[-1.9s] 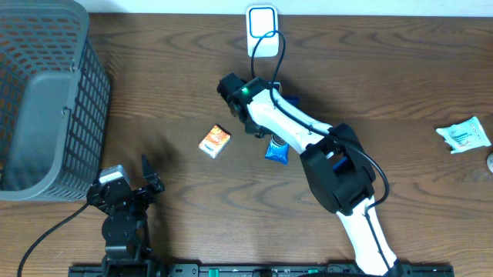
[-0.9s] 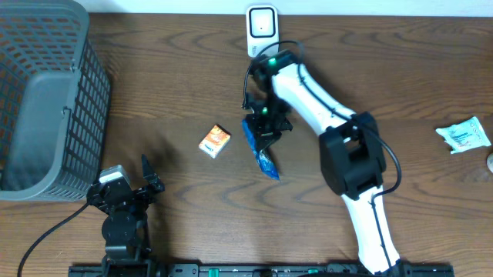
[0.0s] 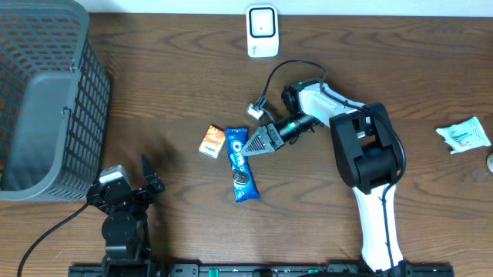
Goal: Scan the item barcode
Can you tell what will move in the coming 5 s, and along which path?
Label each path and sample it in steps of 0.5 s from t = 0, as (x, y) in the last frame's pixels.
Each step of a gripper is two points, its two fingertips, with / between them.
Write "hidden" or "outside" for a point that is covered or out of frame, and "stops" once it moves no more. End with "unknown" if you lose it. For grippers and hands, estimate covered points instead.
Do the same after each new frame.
blue Oreo pack: (241, 165) (241, 165) (241, 165) (236, 168) (223, 175) (206, 172) (198, 165) (203, 149) (208, 95) (225, 38) hidden
small orange packet: (213, 142) (213, 142) hidden hidden (200, 142) stops
robot's right gripper: (242, 154)/(246, 153) (228, 154)/(260, 144) (222, 172)/(253, 163) (236, 168)/(248, 165) (245, 178)/(245, 178) (195, 180)/(195, 180) (189, 170)/(189, 170) (196, 157)/(196, 157) (201, 106)/(201, 106) (220, 29)/(220, 29) (251, 4)/(251, 4)

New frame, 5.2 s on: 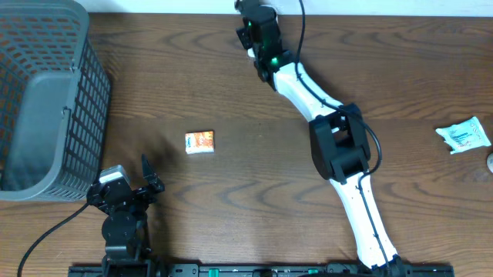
blue Oreo pack: hidden hidden (308, 50) (401, 89) (438, 105) stops
small orange packet: (200, 142) (200, 142) (200, 142) (200, 142) (200, 142) (200, 142) (200, 142) (200, 142) (200, 142) (208, 150) (216, 154)
robot's right gripper: (252, 11)/(252, 11) (268, 17)/(268, 17) (352, 58)/(352, 58) (446, 86)/(446, 86) (434, 93)/(466, 110) (344, 43)/(380, 58) (220, 102)/(220, 102) (185, 123)/(185, 123) (188, 128)/(188, 128) (197, 160)/(197, 160) (230, 156)/(230, 156)

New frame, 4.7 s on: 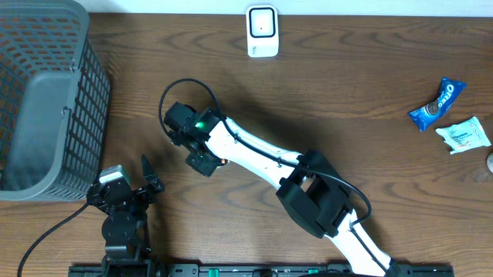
small orange packet: (214, 155) (218, 154) (222, 154) (228, 154) (247, 158) stops
robot's right gripper: (212, 163)/(212, 163) (216, 151)/(222, 143) (204, 134)/(204, 134) (216, 151)/(216, 151) (246, 169)/(246, 169) (239, 158)/(246, 152) (229, 147)/(268, 157) (237, 140)/(268, 158) (234, 137)/(266, 154) (234, 147)/(266, 162) (239, 156)/(261, 165)

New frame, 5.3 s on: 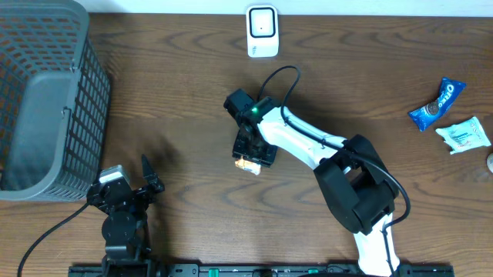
small orange packet: (249, 162) (262, 148) (261, 131) (262, 128) (258, 104) hidden hidden hidden hidden hidden (413, 120)
robot's right gripper: (242, 159)/(260, 164) (253, 143)/(270, 146) (251, 128)/(269, 128) (253, 132)/(273, 132) (246, 77)/(266, 76) (244, 13)/(265, 10) (255, 14)/(273, 13) (253, 21)/(270, 19) (297, 30)/(314, 27) (387, 84)/(404, 89) (405, 105)/(436, 124)

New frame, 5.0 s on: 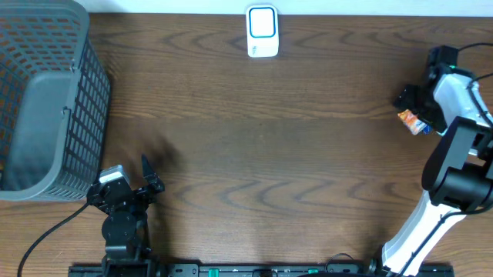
robot's right gripper: (405, 105)/(436, 124) (426, 30)/(465, 55) (481, 54)/outside outside outside (459, 173)/outside (415, 143)/(447, 152) (399, 143)/(428, 157) (389, 148)/(419, 165) (387, 149)/(419, 165) (374, 152)/(416, 160)

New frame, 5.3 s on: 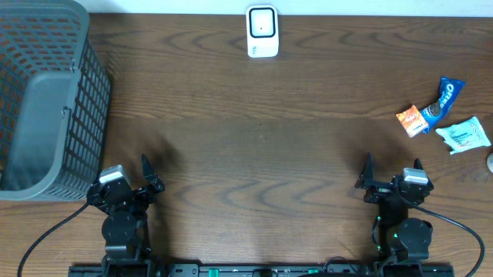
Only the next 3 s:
robot's left gripper: (102, 170)/(141, 157) (102, 170)/(141, 157) (104, 169)/(143, 156) (115, 163)/(156, 157) (119, 161)/(161, 158) stops

